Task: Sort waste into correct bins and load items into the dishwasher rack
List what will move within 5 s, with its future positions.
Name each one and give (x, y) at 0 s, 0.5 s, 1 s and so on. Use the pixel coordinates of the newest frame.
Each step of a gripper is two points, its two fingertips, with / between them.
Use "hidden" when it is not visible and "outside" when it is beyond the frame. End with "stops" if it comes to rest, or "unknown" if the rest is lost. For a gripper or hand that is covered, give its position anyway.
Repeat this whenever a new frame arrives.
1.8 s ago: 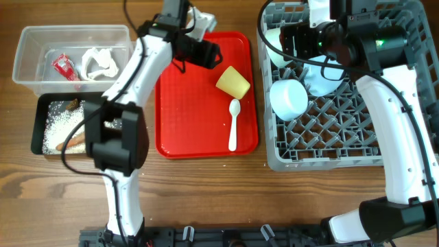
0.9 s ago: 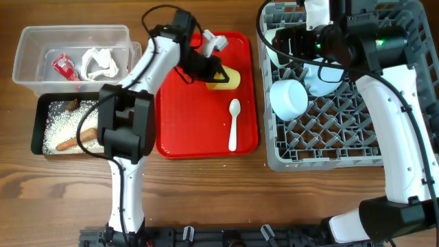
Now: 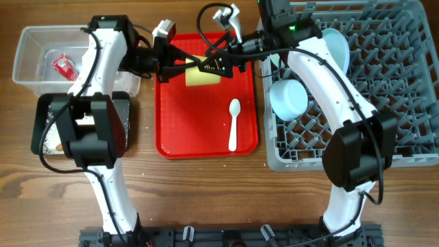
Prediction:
yellow cup: (203, 71) (196, 64) (191, 57) (190, 54) (192, 54) (198, 51) (215, 46) (259, 61) (325, 104) (326, 112) (327, 121)
robot's left gripper: (199, 61)/(199, 61) (191, 53)/(191, 52) (185, 46)/(185, 46) (186, 46)/(186, 46) (186, 45)/(186, 45) (187, 47)/(187, 46) (187, 49)/(187, 46) (174, 62)/(183, 60) (163, 63)/(175, 63) (161, 62)/(175, 62) (158, 60)/(181, 60)
robot's right gripper: (199, 68)/(206, 55) (198, 60)/(204, 44) (196, 59)/(197, 44) (194, 63)/(193, 47) (193, 62)/(193, 49) (203, 57)/(202, 45) (222, 44)/(224, 33) (264, 62)/(285, 60) (317, 96)/(343, 100) (322, 116)/(346, 123) (314, 83)/(345, 93)

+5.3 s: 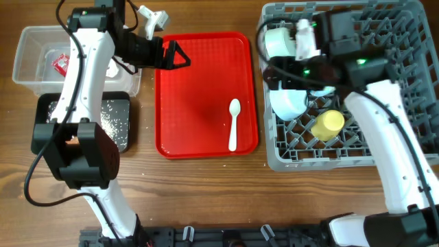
white plastic spoon: (234, 124) (234, 124) (234, 124) (234, 124) (234, 126) (236, 118) (296, 112) (338, 128) (305, 152) stops
robot's left gripper: (167, 61)/(189, 62) (134, 52)/(164, 42) stops
robot's right gripper: (264, 76)/(293, 76) (227, 99)/(246, 97) (229, 112)/(244, 111) (228, 118)/(239, 117) (232, 121)/(234, 120) (235, 111)/(236, 111) (278, 82)/(278, 82) (350, 126)/(351, 126) (341, 123)/(345, 142) (301, 110)/(338, 106) (305, 98)/(343, 91)

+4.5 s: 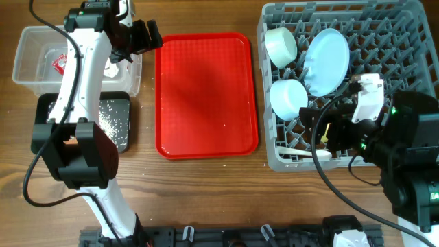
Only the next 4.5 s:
robot's left gripper: (132, 52)/(162, 42) (131, 52)/(162, 42) (132, 52)/(162, 41) (132, 52)/(162, 41) (132, 52)/(162, 41) (143, 3)/(181, 15) (119, 92)/(158, 102) (112, 120)/(152, 127) (118, 128)/(156, 134) (118, 128)/(156, 134)
robot's right gripper: (301, 110)/(338, 106) (305, 98)/(343, 91) (300, 131)/(335, 125) stops

